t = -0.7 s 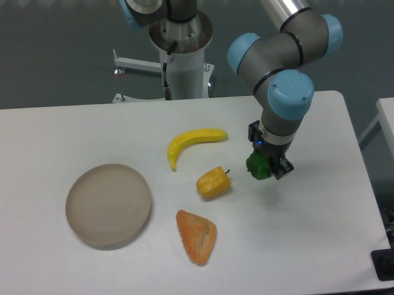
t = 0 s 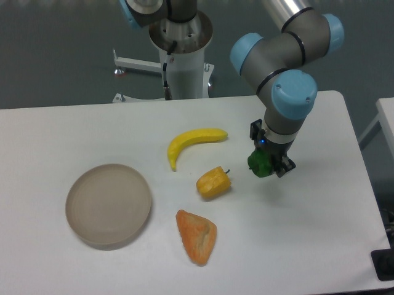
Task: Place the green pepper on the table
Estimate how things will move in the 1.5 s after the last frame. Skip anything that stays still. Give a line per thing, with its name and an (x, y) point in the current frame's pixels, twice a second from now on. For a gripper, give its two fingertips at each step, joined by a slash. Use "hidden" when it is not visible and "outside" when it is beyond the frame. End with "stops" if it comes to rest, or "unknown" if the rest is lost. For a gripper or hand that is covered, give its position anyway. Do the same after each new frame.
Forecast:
green pepper: (260, 163) (267, 144) stops
black robot gripper: (259, 154)/(276, 174) (267, 135)/(281, 155) (267, 135)/(280, 154) (267, 125)/(286, 154)

